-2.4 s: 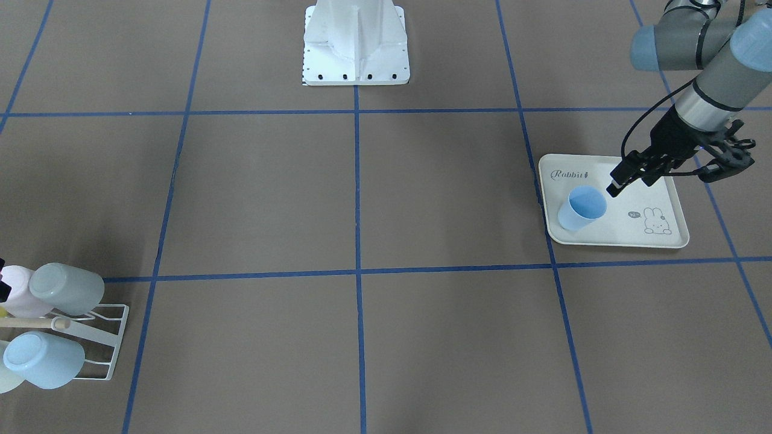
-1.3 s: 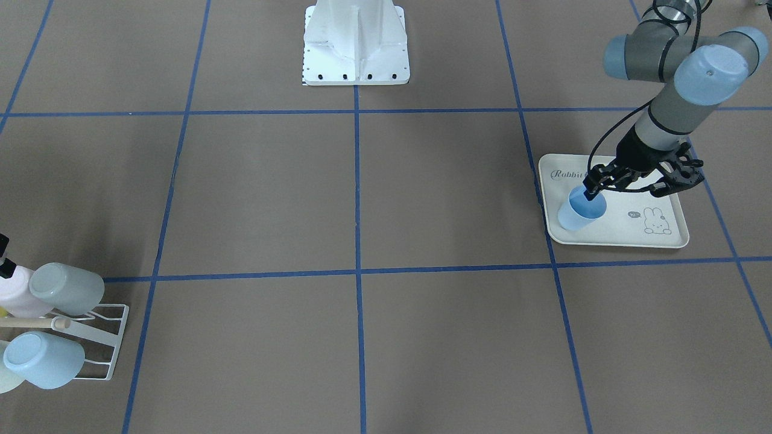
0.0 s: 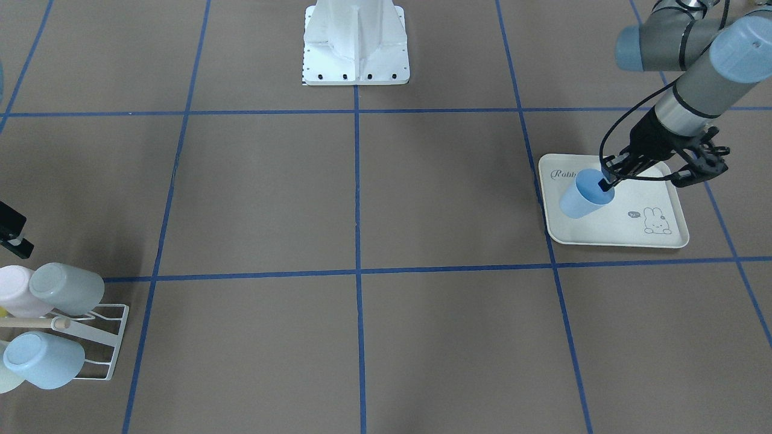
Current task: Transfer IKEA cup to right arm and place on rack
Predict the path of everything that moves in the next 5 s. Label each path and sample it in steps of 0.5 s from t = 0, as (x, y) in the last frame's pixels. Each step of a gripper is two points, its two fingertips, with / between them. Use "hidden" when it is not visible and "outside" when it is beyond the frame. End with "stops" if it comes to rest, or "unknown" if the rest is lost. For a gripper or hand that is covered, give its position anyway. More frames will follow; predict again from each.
light blue cup: (585, 194) (518, 178) (452, 162) (404, 135) (395, 116) (390, 97) (386, 68) (382, 39) (378, 23) (373, 23) (368, 23)
robot's left gripper: (603, 189)/(602, 189) (573, 183)/(572, 184) (471, 154)/(470, 154) (424, 130)/(424, 130) (407, 113)/(407, 113) (408, 94)/(408, 94) (409, 61)/(409, 62) (406, 25)/(406, 26) (392, 10)/(392, 10) (389, 13)/(389, 13) (387, 15)/(387, 16)
robot's right gripper: (25, 254)/outside (98, 209)/(43, 220) (154, 184)/(109, 198) (196, 157)/(162, 176) (212, 112)/(191, 143) (238, 60)/(231, 103) (286, 12)/(287, 67) (321, 5)/(322, 64) (331, 4)/(337, 65) outside/(345, 57) outside/(351, 54)

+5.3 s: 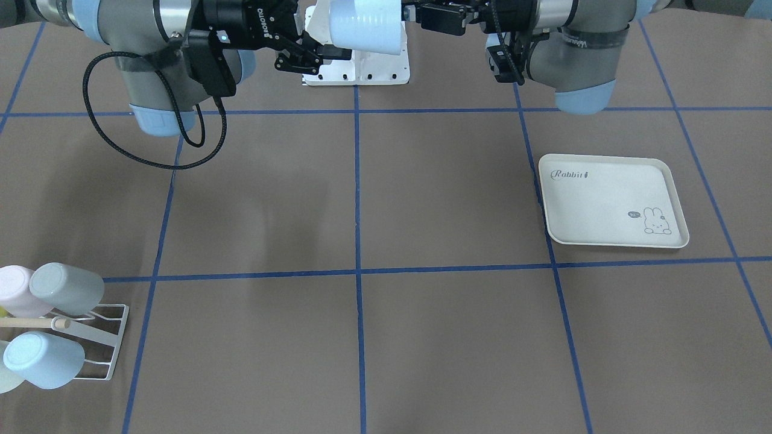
light blue cup: (365, 23) (365, 23) (364, 23) (359, 24) (353, 25) (335, 36) (198, 126) (56, 219) hidden hidden hidden
robot's left gripper: (384, 13)/(384, 14) (383, 13)/(383, 13) (383, 13)/(383, 13) (383, 10)/(384, 16) (410, 12)/(418, 29) (463, 80)/(471, 83) (564, 167)/(560, 164) (673, 223)/(657, 217) (745, 241)/(716, 239) outside outside
robot's right gripper: outside/(352, 52) outside/(356, 48) outside/(359, 43) outside/(358, 42) outside/(351, 43) (289, 56)/(289, 99) (187, 137)/(174, 172) (47, 196)/(25, 223) outside outside outside

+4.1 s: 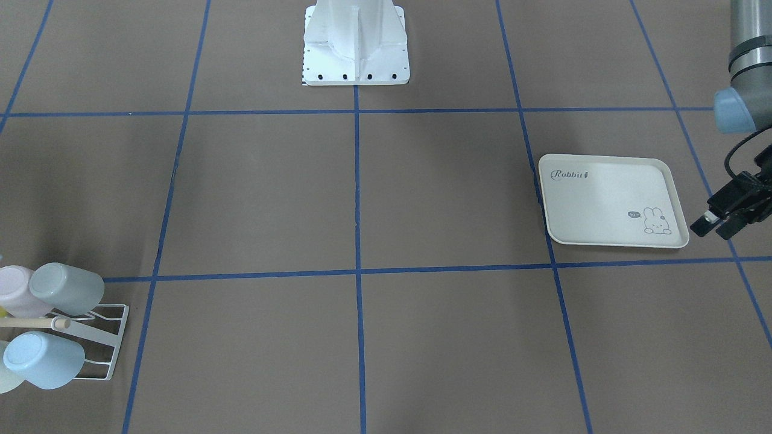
robot's left gripper: (754, 242)/(724, 240) outside outside outside/(770, 211) outside/(754, 196) outside/(751, 183) outside/(750, 179) outside/(750, 178) outside/(750, 176) outside/(749, 172) outside/(750, 168)

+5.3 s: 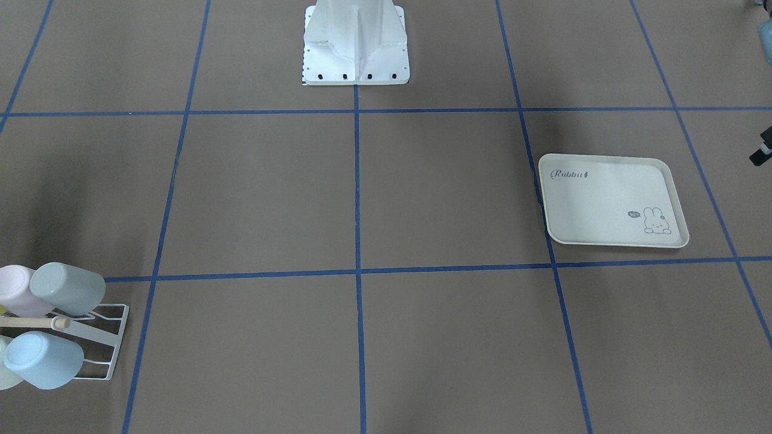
robot's left gripper: outside/(761, 157) outside/(771, 146) outside outside outside stops

